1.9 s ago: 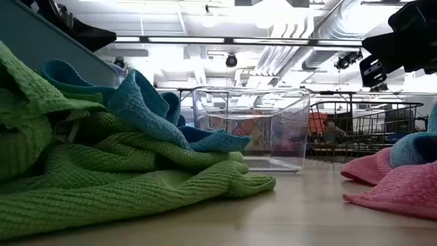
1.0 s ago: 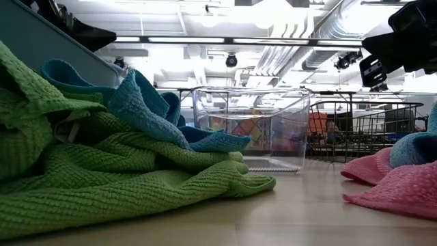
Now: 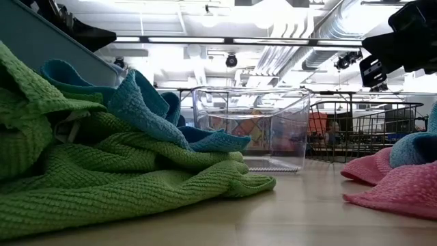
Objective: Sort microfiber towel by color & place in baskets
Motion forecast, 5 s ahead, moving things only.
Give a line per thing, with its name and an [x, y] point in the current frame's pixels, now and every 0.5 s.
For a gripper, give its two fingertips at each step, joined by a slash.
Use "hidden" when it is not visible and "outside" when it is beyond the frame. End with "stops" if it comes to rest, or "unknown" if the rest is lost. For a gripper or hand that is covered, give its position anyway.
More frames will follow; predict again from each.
right gripper: [362, 42]/[364, 45] [362, 42]/[364, 45] [362, 42]/[364, 45] [362, 42]/[364, 45] [362, 42]/[364, 45] [362, 42]/[364, 45] [362, 42]/[364, 45] [363, 23]/[365, 26] outside outside outside

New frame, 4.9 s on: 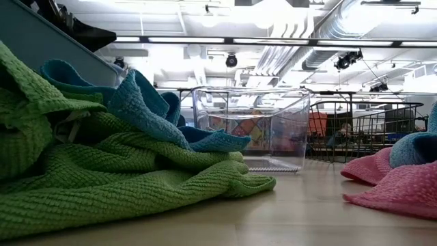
light blue microfiber towel: [420, 142] [420, 142] [420, 142] [420, 142] [420, 142] [410, 104] [399, 59] [336, 22] [245, 3] [241, 7] [240, 12]
right gripper: outside outside [388, 29]/[408, 31] [423, 81]/[433, 84] [435, 107]/[436, 108] outside outside outside outside outside outside

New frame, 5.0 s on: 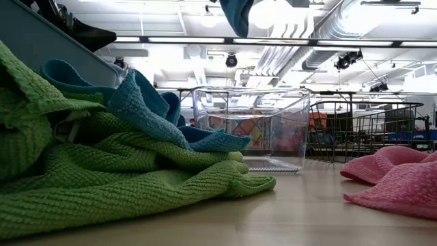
light blue microfiber towel: [236, 11] [285, 27] [312, 58] [327, 100] [341, 141] [339, 143] [338, 145] [337, 143] stops
right gripper: outside outside outside outside [345, 124]/[348, 124] [341, 129]/[346, 130] [338, 134]/[344, 135] [330, 127]/[344, 130] [309, 94]/[323, 97] [300, 71]/[311, 77] [294, 33]/[302, 33]

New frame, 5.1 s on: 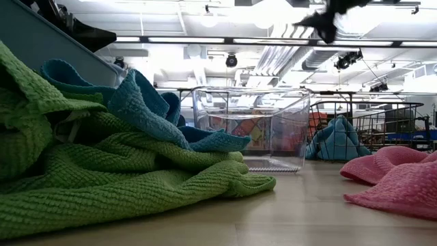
teal blue microfiber towel: [167, 135] [167, 135] [167, 135] [167, 135] [167, 135] [167, 135] [167, 135] [167, 135] [167, 135] [167, 135] [172, 121]
left gripper: [116, 38]/[115, 33] [116, 38]/[115, 33] [117, 27]/[116, 19] [119, 16]/[117, 5] outside outside [167, 68]/[175, 61] [163, 102]/[174, 98] [164, 127]/[172, 124] [166, 132]/[170, 131] [169, 102]/[172, 101]

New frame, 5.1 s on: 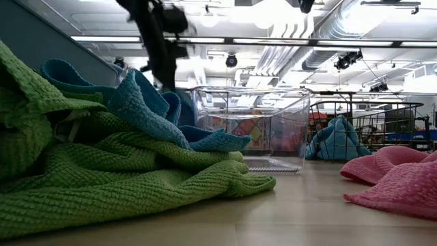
teal blue microfiber towel: [173, 118] [186, 60] [226, 31] [215, 35] [213, 30] [211, 25] [209, 22] [219, 20] [271, 25] [301, 50] [324, 81]
left gripper: [169, 94]/[173, 94] [188, 14]/[191, 12] outside outside outside outside outside outside outside outside outside

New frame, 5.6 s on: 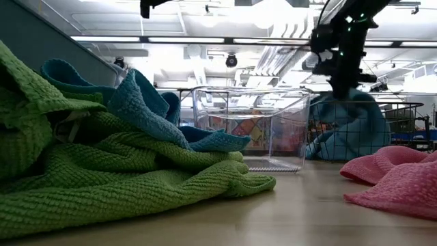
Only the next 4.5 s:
teal blue microfiber towel: [352, 118] [352, 123] [353, 128] [353, 133] stops
right gripper: [337, 103]/[340, 103] [336, 110]/[343, 111] [335, 118]/[347, 119] [334, 126]/[350, 127] [328, 105]/[342, 109] outside outside outside outside outside

